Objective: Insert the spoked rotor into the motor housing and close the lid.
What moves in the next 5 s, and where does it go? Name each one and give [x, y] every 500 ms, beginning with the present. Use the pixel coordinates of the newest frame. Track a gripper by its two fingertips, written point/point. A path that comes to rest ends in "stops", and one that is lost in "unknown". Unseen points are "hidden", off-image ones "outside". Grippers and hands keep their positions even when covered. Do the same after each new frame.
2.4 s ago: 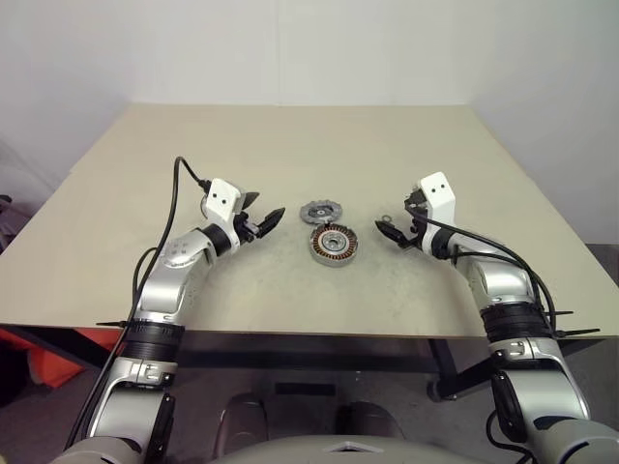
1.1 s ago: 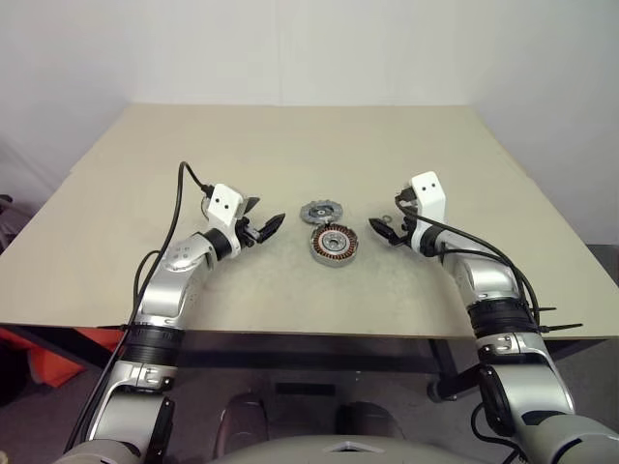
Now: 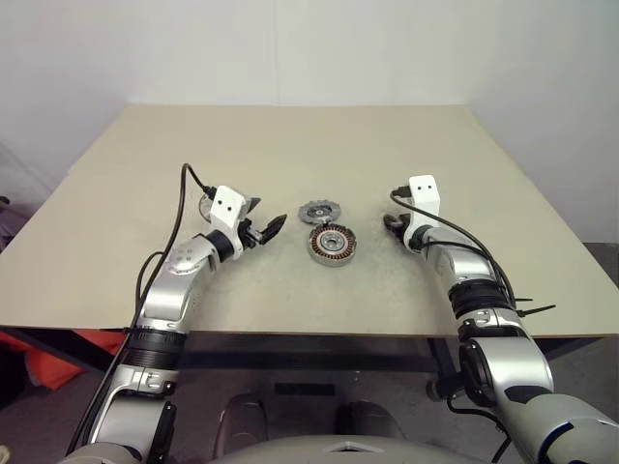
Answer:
small metal ring: [387, 218] [385, 215] [349, 226] [335, 236] [331, 239] stops
right gripper: [384, 217]/[392, 212] [382, 218]/[386, 214] [349, 229]/[352, 224] [333, 238]/[336, 234] [329, 241]/[332, 237] [330, 240]/[333, 236] [331, 242]/[334, 238] [325, 244]/[340, 232] [332, 238]/[338, 233] [330, 241]/[333, 238] [333, 225]/[336, 223]

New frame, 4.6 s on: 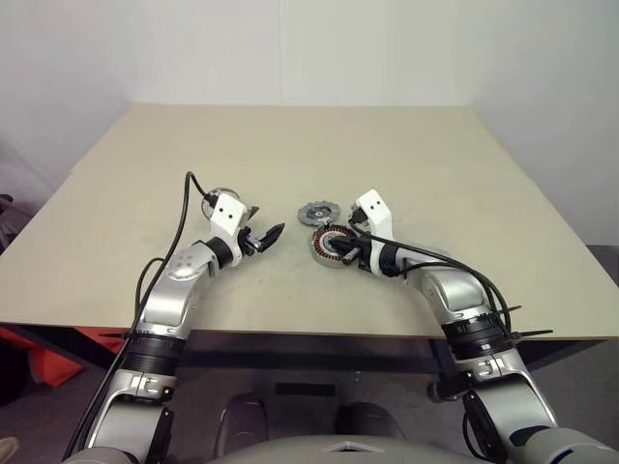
right gripper: [329, 242]/[332, 239] [334, 221]/[337, 218] [328, 243]/[331, 240] [330, 239]/[333, 236] [327, 241]/[330, 238] [323, 243]/[326, 240] [327, 230]/[330, 227] [339, 236]/[341, 233] [334, 229]/[337, 226] [330, 246]/[333, 243] [331, 246]/[334, 243]

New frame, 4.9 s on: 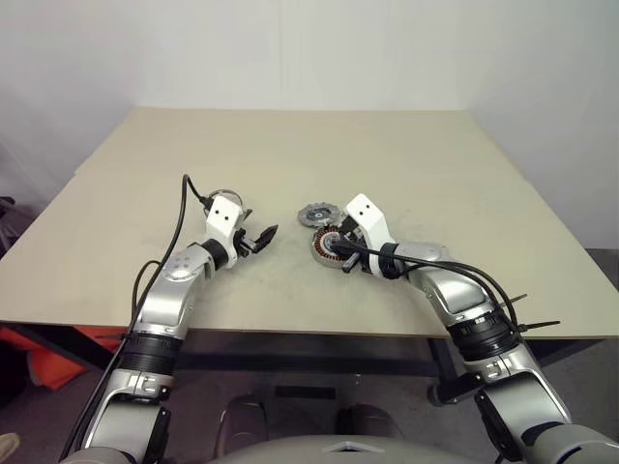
spoked rotor: [223, 207] [223, 207] [221, 207] [221, 207] [223, 207] [226, 206] [228, 204] [262, 187] [305, 173] [341, 212] [353, 232]
left gripper: [252, 210]/[279, 224] [252, 210]/[278, 224] [249, 209]/[274, 223] [225, 211]/[252, 218] [193, 220]/[216, 214] [212, 213]/[225, 209] [228, 206]/[233, 205] [261, 191]/[265, 190] [301, 179]/[305, 179] [333, 214]/[337, 218] [343, 235]/[347, 239]
right gripper: [330, 246]/[333, 243] [337, 245]/[340, 241] [343, 236]/[346, 232] [332, 223]/[335, 220] [338, 213]/[340, 210] [340, 212]/[342, 209] [342, 211]/[344, 208] [379, 215]/[381, 212] [415, 222]/[418, 219] [421, 228]/[424, 225] [422, 229]/[425, 226]

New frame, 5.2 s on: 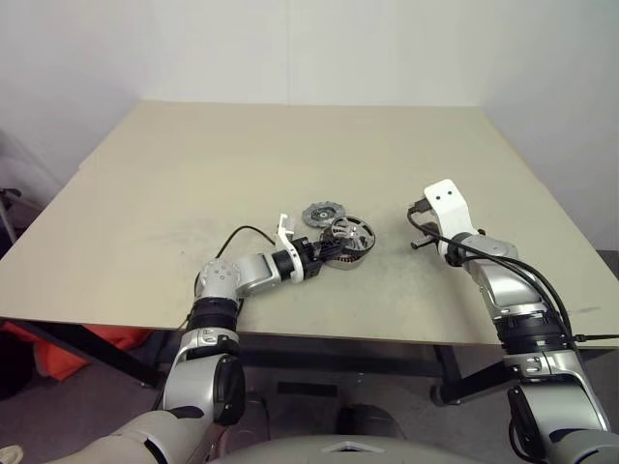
spoked rotor: [352, 236] [348, 236] [345, 239] [337, 247] [337, 248] [337, 248] [332, 248] stops
grey round lid: [323, 215] [323, 215] [325, 217] [339, 218] [340, 218] [339, 218] [334, 218] stops
left gripper: [341, 240]/[345, 244] [340, 237]/[344, 241] [337, 230]/[342, 234] [316, 229]/[320, 232] [294, 217]/[301, 220] [274, 213]/[291, 216] [276, 218]/[294, 222] [279, 222]/[297, 226] stops
right gripper: [421, 228]/[424, 225] [419, 226]/[422, 223] [416, 224]/[419, 221] [408, 222]/[411, 219] [388, 221]/[391, 218] [354, 234]/[357, 231] [344, 248]/[347, 244] [327, 242]/[330, 240] [329, 240]/[332, 237] [332, 237]/[335, 234] [325, 245]/[328, 242]

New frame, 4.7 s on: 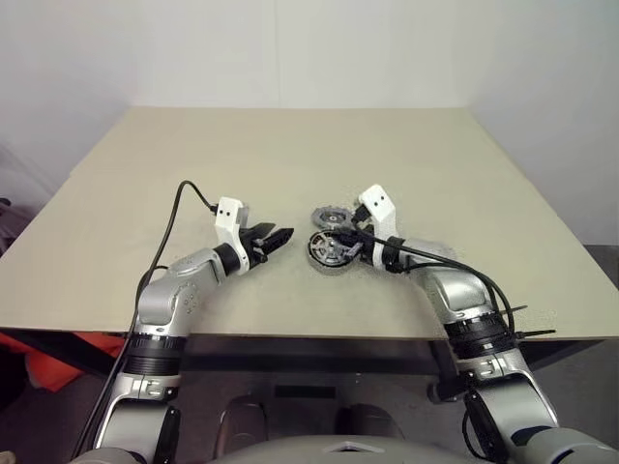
spoked rotor: [331, 248] [331, 248] [332, 248] [332, 248] [334, 248] [332, 248] [332, 248] [333, 248] [332, 247] [331, 246] [337, 232]
motor housing with copper coils: [331, 252] [331, 252] [332, 252] [332, 252] [333, 252] [331, 252] [332, 252] [333, 252] [332, 251] [331, 249] [336, 236]
grey round lid: [333, 218] [333, 218] [334, 218] [333, 218] [335, 218] [334, 218] [334, 218] [335, 218] [334, 217] [333, 217] [384, 254]
left gripper: [276, 223]/[294, 228] [275, 224]/[293, 229] [275, 225]/[294, 230] [274, 226]/[292, 230] [274, 225]/[292, 230] [273, 225]/[292, 230] [279, 226]/[297, 232] [288, 235]/[305, 245] [295, 247]/[310, 260] [300, 251]/[315, 266] [297, 252]/[313, 266]
right gripper: [331, 236]/[334, 233] [321, 250]/[324, 247] [322, 237]/[325, 234] [327, 231]/[330, 228] [334, 218]/[337, 216] [334, 235]/[337, 232] [351, 238]/[353, 234] [363, 249]/[362, 235] [361, 261]/[356, 237] [357, 263]/[344, 236] [355, 260]/[340, 227]

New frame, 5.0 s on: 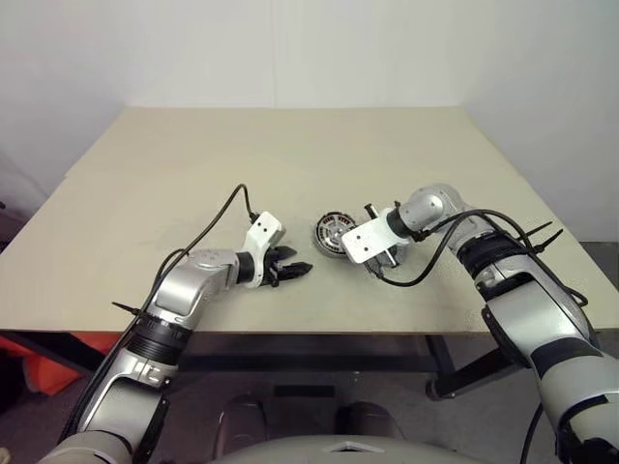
spoked rotor: [337, 232] [332, 236] [306, 242] stops
motor housing with copper coils: [336, 236] [332, 240] [306, 246] stops
grey round lid: [384, 254] [381, 254] [355, 251] [354, 251] [355, 250] [357, 251] [357, 251] [358, 249] [359, 247] [340, 241] [318, 239]
left gripper: [297, 252]/[313, 266] [294, 250]/[310, 263] [277, 251]/[293, 262] [277, 251]/[294, 261] [280, 253]/[297, 263] [285, 254]/[302, 263] [287, 253]/[304, 263] [287, 251]/[303, 262] [287, 249]/[303, 262] [282, 247]/[298, 258] [277, 243]/[292, 254]
right gripper: [355, 260]/[340, 227] [352, 260]/[338, 229] [326, 264]/[313, 233] [318, 258]/[304, 217] [335, 235]/[328, 214] [355, 253]/[350, 243] [357, 271]/[350, 258] [353, 258]/[348, 248] [350, 245]/[347, 238] [330, 238]/[338, 228] [309, 238]/[329, 224]

